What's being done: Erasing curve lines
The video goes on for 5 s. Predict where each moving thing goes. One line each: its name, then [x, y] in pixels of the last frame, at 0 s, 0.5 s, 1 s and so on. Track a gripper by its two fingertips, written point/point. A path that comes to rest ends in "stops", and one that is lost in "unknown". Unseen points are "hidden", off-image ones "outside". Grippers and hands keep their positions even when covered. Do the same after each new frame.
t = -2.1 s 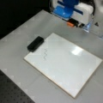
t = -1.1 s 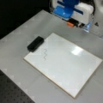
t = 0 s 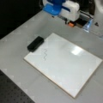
gripper: [55, 17]/[66, 23] [46, 17]/[57, 23] [37, 18]/[47, 24] [32, 20]/[42, 26] [31, 22]/[40, 28] [30, 25]/[39, 31] [28, 28]/[38, 34] [28, 31]/[37, 36] [29, 33]/[38, 38] [29, 36]/[38, 41] [29, 38]/[38, 43]

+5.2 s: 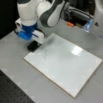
black whiteboard eraser: [36, 44] [36, 44] [36, 44] [36, 44] [36, 44] [35, 44] [35, 42] [34, 38] [34, 35] [35, 35] [36, 35]
gripper: [29, 39]/[38, 44] [29, 40]/[38, 45] [29, 41]/[38, 46] [30, 42]/[39, 46] [30, 42]/[39, 47] [31, 43]/[38, 47] [32, 44]/[37, 46] [31, 36]/[37, 39] [32, 34]/[36, 38] [32, 34]/[34, 39] [33, 34]/[35, 39]

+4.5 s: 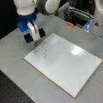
black whiteboard eraser: [35, 35] [36, 35] [41, 37] [43, 38] [44, 40] [45, 41] [46, 43] [46, 45] [46, 47] [47, 49] [48, 50]
gripper: [32, 34]/[34, 39] [33, 34]/[35, 39] [39, 35]/[40, 40] [40, 34]/[41, 40] [43, 38]/[43, 43] [43, 40]/[44, 44] [44, 41]/[45, 45] [44, 44]/[45, 48] [44, 45]/[45, 49] [45, 47]/[46, 51] [46, 49]/[47, 53]

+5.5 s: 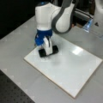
black whiteboard eraser: [48, 51] [48, 53] [48, 54] [48, 56] [49, 58] [50, 60] [50, 61] [48, 56] [45, 46] [42, 40] [38, 36]
gripper: [46, 50]/[48, 54] [46, 51]/[48, 55] [45, 53]/[47, 57] [45, 55]/[47, 59] [46, 57]/[48, 61] [47, 59]/[49, 63] [48, 60]/[50, 64] [45, 56]/[46, 61] [42, 44]/[44, 49] [39, 39]/[42, 44] [35, 34]/[39, 38]

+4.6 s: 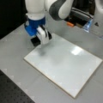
black whiteboard eraser: [41, 39] [37, 35] [36, 36] [36, 38] [35, 39] [35, 40] [35, 41] [35, 43] [36, 44] stops
gripper: [38, 38]/[42, 42] [34, 34]/[39, 37] [33, 35]/[38, 39] [32, 37]/[37, 40] [32, 39]/[37, 42] [32, 40]/[37, 43] [32, 41]/[37, 44] [32, 42]/[37, 45] [32, 44]/[38, 47] [31, 43]/[39, 48] [30, 39]/[38, 44]

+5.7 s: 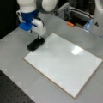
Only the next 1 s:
gripper: [31, 33]/[40, 37] [39, 33]/[47, 37] [48, 33]/[57, 39]

